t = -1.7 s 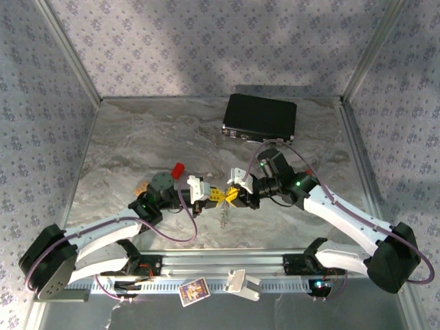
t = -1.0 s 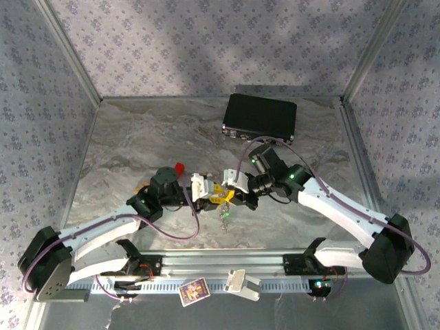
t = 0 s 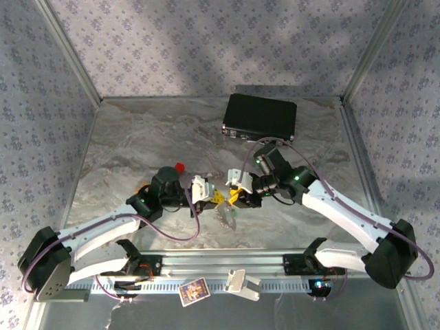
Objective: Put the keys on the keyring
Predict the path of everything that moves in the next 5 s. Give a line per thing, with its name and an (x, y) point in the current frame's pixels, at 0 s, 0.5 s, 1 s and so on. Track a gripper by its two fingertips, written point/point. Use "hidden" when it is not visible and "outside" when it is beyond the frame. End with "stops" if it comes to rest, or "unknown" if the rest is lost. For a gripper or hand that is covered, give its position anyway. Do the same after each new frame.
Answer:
robot's left gripper: (224, 199)/(224, 199) (224, 199)/(224, 199) (224, 199)/(224, 199) (224, 197)/(224, 197) (224, 196)/(224, 196) (222, 191)/(222, 191) (222, 192)/(222, 192) (222, 192)/(222, 192) (221, 192)/(221, 193) (220, 190)/(221, 196) (205, 171)/(212, 183)
robot's right gripper: (230, 201)/(230, 195) (230, 201)/(230, 197) (227, 201)/(227, 201) (230, 203)/(231, 196) (225, 204)/(226, 195) (225, 207)/(227, 197) (225, 199)/(226, 191) (226, 194)/(226, 194) (230, 190)/(230, 190) (230, 190)/(230, 190) (226, 186)/(226, 186)

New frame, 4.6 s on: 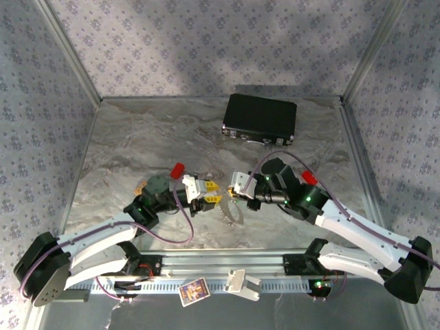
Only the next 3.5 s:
metal keyring plate with small rings: (231, 210) (216, 210) (201, 209) (221, 211) (226, 211) stops
key with red tag: (230, 192) hidden hidden hidden hidden hidden (258, 203) (258, 203)
robot's left gripper: (219, 188)/(221, 197) (192, 163)/(202, 173) (129, 163)/(144, 158) (128, 166)/(145, 162) (122, 169)/(148, 164) (115, 168)/(140, 163) (122, 166)/(146, 163) (123, 156)/(147, 154)
robot's right gripper: (231, 190)/(231, 190) (220, 185)/(220, 184) (217, 187)/(218, 187) (249, 195)/(249, 195) (257, 205)/(258, 195) (283, 159)/(297, 154) (296, 165)/(308, 164) (299, 155)/(312, 155)

